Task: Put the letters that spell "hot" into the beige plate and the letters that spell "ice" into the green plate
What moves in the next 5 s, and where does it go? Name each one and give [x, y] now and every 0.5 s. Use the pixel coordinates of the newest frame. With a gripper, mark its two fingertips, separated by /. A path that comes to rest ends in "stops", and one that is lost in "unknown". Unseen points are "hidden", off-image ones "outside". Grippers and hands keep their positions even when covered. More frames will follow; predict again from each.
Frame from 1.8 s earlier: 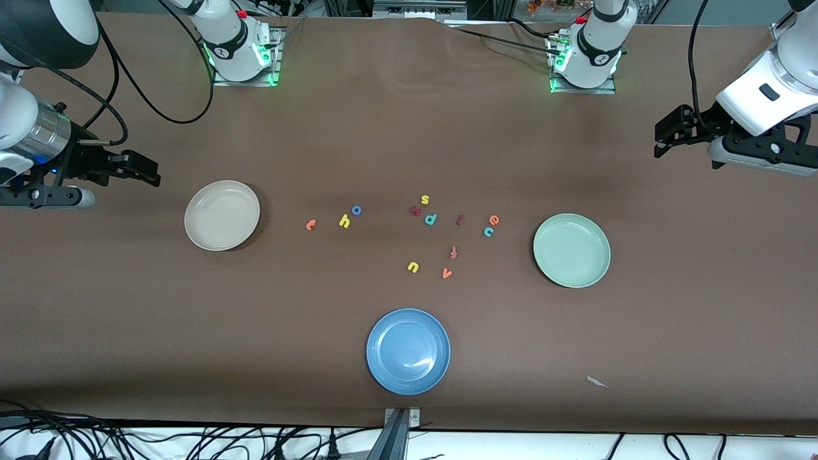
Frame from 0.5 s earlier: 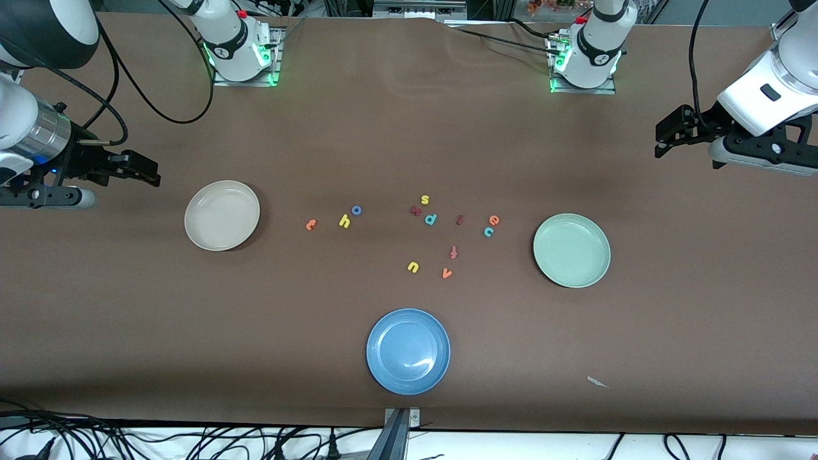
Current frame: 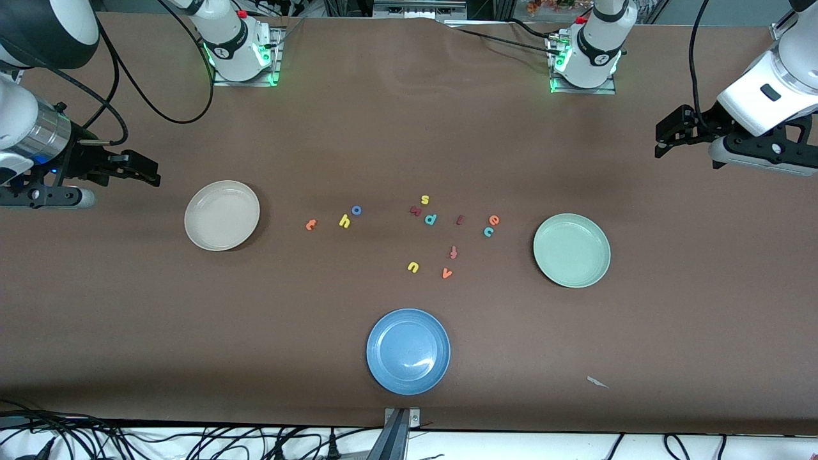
robot's left gripper: [658, 153]/[711, 163] [658, 152]/[711, 163] [658, 152]/[711, 163] [658, 152]/[711, 163] [638, 171]/[686, 181] [579, 191]/[621, 205] [508, 224]/[543, 241] [456, 211]/[488, 228] [450, 211]/[476, 225] [445, 207]/[462, 216] [452, 212]/[464, 219]
robot's right gripper: [110, 182]/[157, 182] [110, 182]/[157, 182] [110, 182]/[157, 182] [110, 182]/[157, 182] [111, 181]/[157, 181] [111, 174]/[158, 174] [110, 169]/[157, 170] [116, 172]/[164, 171] [164, 191]/[210, 191] [220, 203]/[261, 204] [258, 213]/[294, 218]

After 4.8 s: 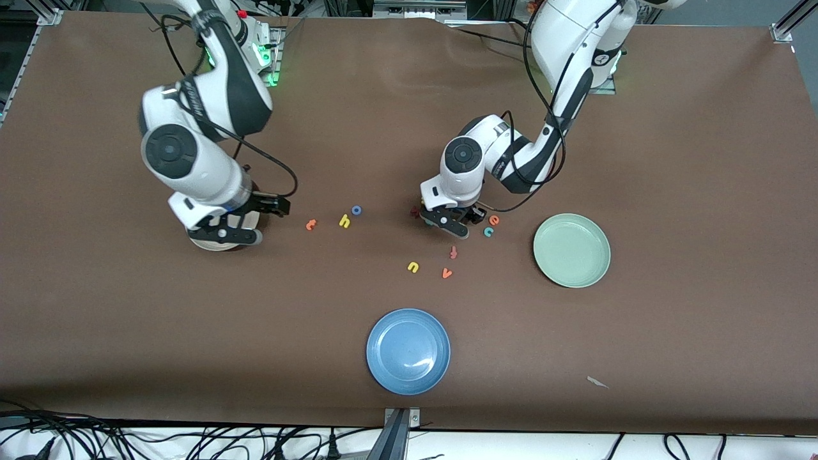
robot's left gripper: [449, 211]/[466, 219] [456, 215]/[459, 217] [464, 220]/[467, 221] [519, 241]/[522, 243] [555, 246]/[558, 248] [544, 240]/[562, 253] [504, 223]/[534, 241] [491, 225]/[521, 242] [490, 226]/[520, 243] [487, 226]/[518, 241] [476, 226]/[506, 241]
robot's right gripper: [241, 209]/[281, 213] [267, 216]/[302, 223] [287, 222]/[317, 230] [294, 221]/[315, 227] [296, 221]/[317, 227] [302, 224]/[315, 227] [306, 226]/[312, 227] [267, 219]/[274, 220] [193, 210]/[200, 210] [200, 216]/[208, 215] [187, 217]/[216, 216]

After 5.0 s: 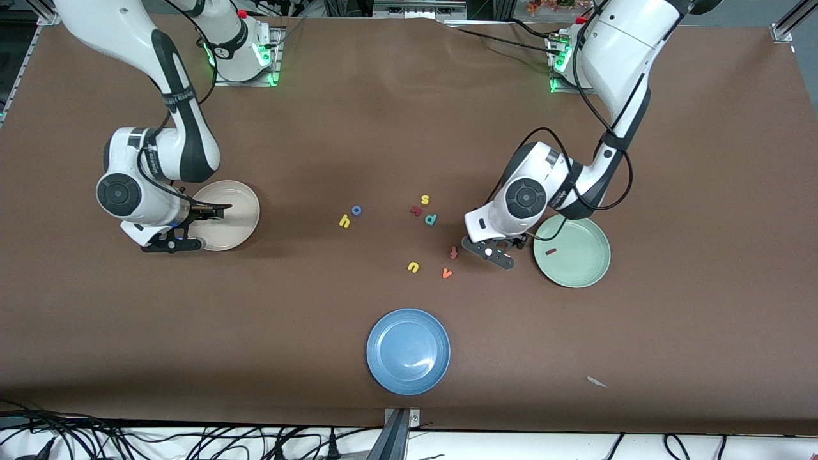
robot's left gripper: [477, 226]/[506, 241] [477, 227]/[506, 242] [478, 228]/[502, 241] [478, 226]/[500, 238] [478, 227]/[491, 234] [480, 229]/[487, 233] [507, 230]/[515, 235] [551, 237]/[559, 242] [557, 236]/[564, 241] [572, 239]/[580, 244] [564, 235]/[580, 244]
robot's right gripper: [187, 217]/[216, 216] [228, 212]/[264, 216] [284, 212]/[317, 221] [321, 218]/[350, 230] [328, 217]/[355, 230] [334, 218]/[353, 227] [337, 220]/[351, 227] [340, 222]/[348, 225] [318, 219]/[327, 223] [232, 219]/[242, 220] [211, 213]/[220, 213]

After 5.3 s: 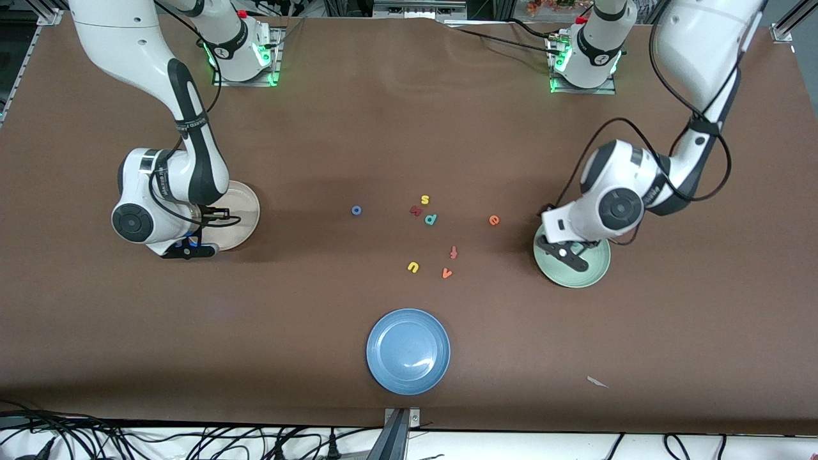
orange letter e: [493, 220] hidden hidden hidden hidden hidden hidden hidden hidden [567, 263] [567, 263]
robot's left gripper: [545, 220]/[573, 237] [490, 207]/[518, 223] [479, 212]/[503, 224] [487, 213]/[503, 222] [491, 216]/[499, 221] [519, 228]/[528, 233] [565, 250]/[573, 257] [564, 256]/[578, 267] [573, 246]/[603, 270] [616, 215]/[657, 239] [633, 198]/[678, 222]
robot's right gripper: [208, 213]/[223, 213] [214, 213]/[245, 213] [297, 202]/[327, 209] [336, 206]/[364, 216] [345, 206]/[367, 214] [348, 207]/[365, 213] [352, 209]/[362, 212] [348, 208]/[356, 211] [286, 204]/[296, 207] [221, 205]/[231, 206] [232, 208]/[241, 209]

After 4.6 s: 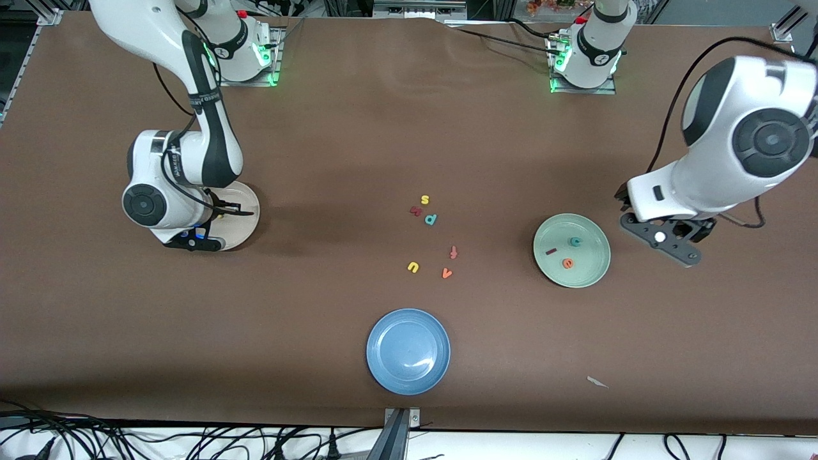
robot's left gripper: [626, 207]/[669, 231] [635, 197]/[680, 220] [637, 180]/[685, 198] [673, 157]/[725, 171] [673, 153]/[726, 164] [675, 146]/[726, 158] [678, 146]/[730, 153] stops
robot's right gripper: [220, 206]/[230, 208] [231, 208]/[243, 209] [204, 211]/[237, 214] [145, 196]/[186, 198] [110, 194]/[155, 198] [82, 199]/[130, 202] [53, 197]/[105, 197] [56, 182]/[108, 182] stops

